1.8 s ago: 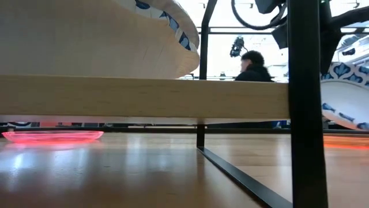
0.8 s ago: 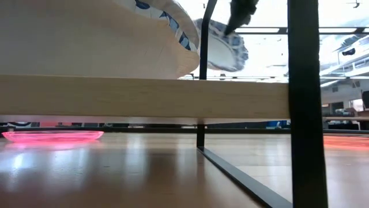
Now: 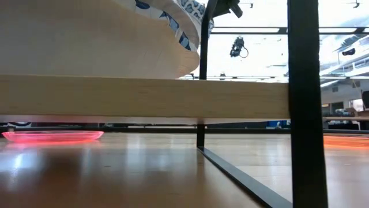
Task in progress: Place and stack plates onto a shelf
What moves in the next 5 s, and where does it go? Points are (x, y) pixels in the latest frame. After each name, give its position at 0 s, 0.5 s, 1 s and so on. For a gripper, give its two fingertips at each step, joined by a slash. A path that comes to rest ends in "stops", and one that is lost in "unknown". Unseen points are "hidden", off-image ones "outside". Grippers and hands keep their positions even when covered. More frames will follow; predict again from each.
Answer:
blue-patterned paper plate: (182, 21) (173, 14) (168, 9) (167, 9) (167, 9) (167, 9) (166, 10) (166, 10) hidden hidden hidden
robot's left gripper: (145, 27)/(145, 20) (148, 13)/(150, 4) (146, 11)/(149, 4) (146, 11)/(146, 10) (146, 10)/(146, 10) (146, 10)/(146, 10) (146, 13)/(146, 12) (149, 11)/(149, 11) outside outside (81, 21)/(81, 19)
robot's right gripper: (204, 19)/(204, 19) (199, 11)/(199, 11) (192, 12)/(192, 12) (192, 10)/(192, 10) (189, 7)/(191, 9) (186, 2)/(193, 11) outside/(213, 1) outside/(246, 4) (246, 17)/(246, 25) (243, 35)/(244, 42) (243, 35)/(243, 41)

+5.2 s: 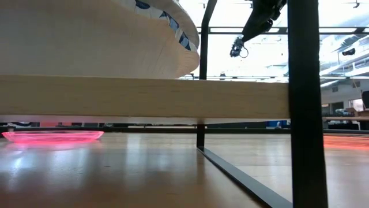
robot's left gripper: (81, 39)/(81, 37) (81, 60)/(81, 58) (84, 65)/(86, 56) (83, 72)/(85, 48) (83, 73)/(85, 46) (84, 74)/(85, 46) (86, 74)/(88, 35) (94, 35)/outside (114, 11)/outside (131, 45)/(132, 24) (111, 78)/(113, 70)

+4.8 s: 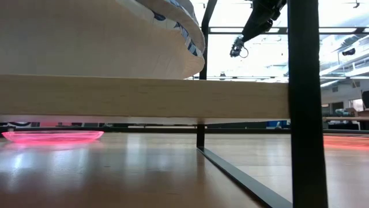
translucent pink plate: (53, 137) (53, 137) (53, 137) (53, 137) (53, 137) (58, 136) (65, 134) (68, 135) (63, 135) (70, 128) hidden
robot's left gripper: (118, 72)/(121, 61) (101, 85)/(101, 78) (98, 108)/(96, 105) (93, 127)/(88, 126) (91, 138)/(86, 138) (89, 138)/(87, 138) (89, 138)/(88, 138) (88, 138)/(88, 138) (81, 136)/(81, 136) (91, 122)/(91, 122) (105, 94)/(105, 94)

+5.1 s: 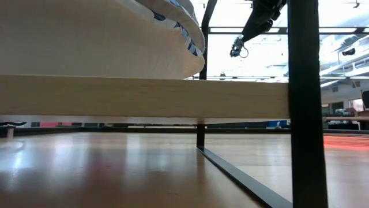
robot's left gripper: (107, 87)/(107, 87) (107, 58)/(107, 58) (96, 28)/(96, 28) outside outside outside outside outside outside outside outside

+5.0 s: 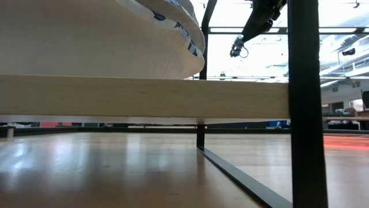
robot's left gripper: outside outside (29, 46)/outside (105, 31)/(95, 28) (120, 27)/(114, 23) (127, 25)/(123, 20) stops
robot's right gripper: (243, 35)/(243, 42) (243, 35)/(243, 42) (242, 35)/(243, 42) (236, 18)/(235, 29) outside/(241, 12) outside/(285, 30) outside/(340, 52) outside outside outside outside

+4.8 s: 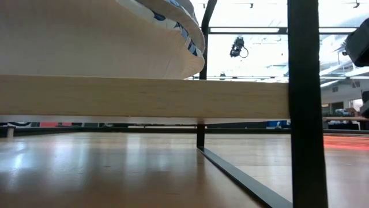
robot's left gripper: (127, 25)/(123, 20) (127, 25)/(124, 19) (127, 25)/(124, 19) (127, 25)/(124, 19) (129, 23)/(125, 18) (129, 23)/(125, 18) (129, 23)/(125, 18) (124, 15)/(120, 8) outside outside outside
robot's right gripper: outside outside outside outside outside outside (328, 3)/(328, 3) outside outside outside outside

